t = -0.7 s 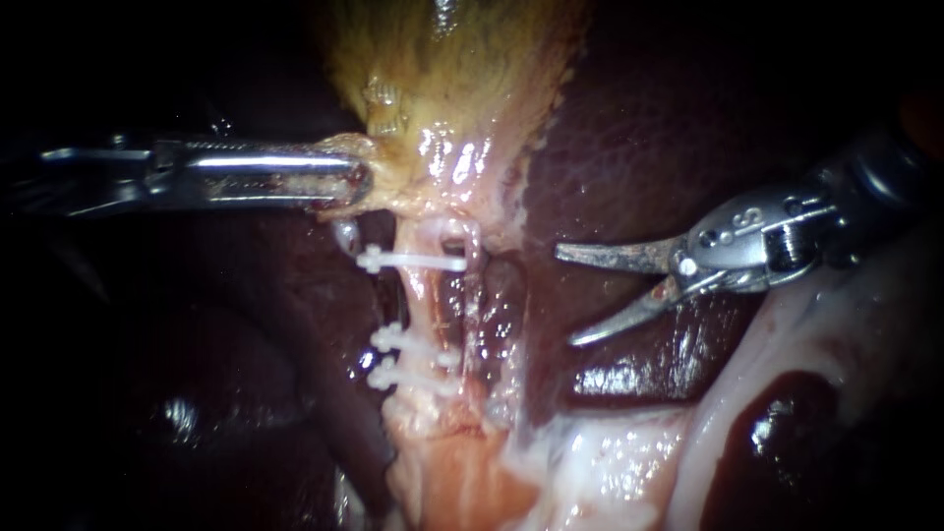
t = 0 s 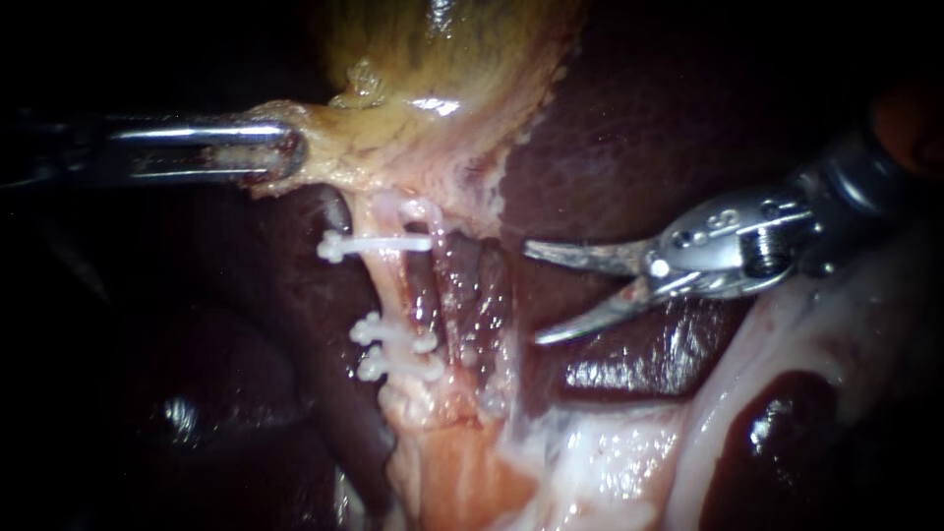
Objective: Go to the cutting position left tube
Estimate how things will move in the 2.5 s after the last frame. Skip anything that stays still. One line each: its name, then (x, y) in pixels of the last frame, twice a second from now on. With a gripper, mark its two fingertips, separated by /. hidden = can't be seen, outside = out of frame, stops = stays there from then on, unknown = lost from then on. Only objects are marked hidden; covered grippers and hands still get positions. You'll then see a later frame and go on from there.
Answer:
right gripper: (524, 246)/(533, 341) (435, 261)/(434, 349) (409, 260)/(404, 338) (391, 261)/(359, 330) (311, 261)/(300, 330) (276, 271)/(277, 343)

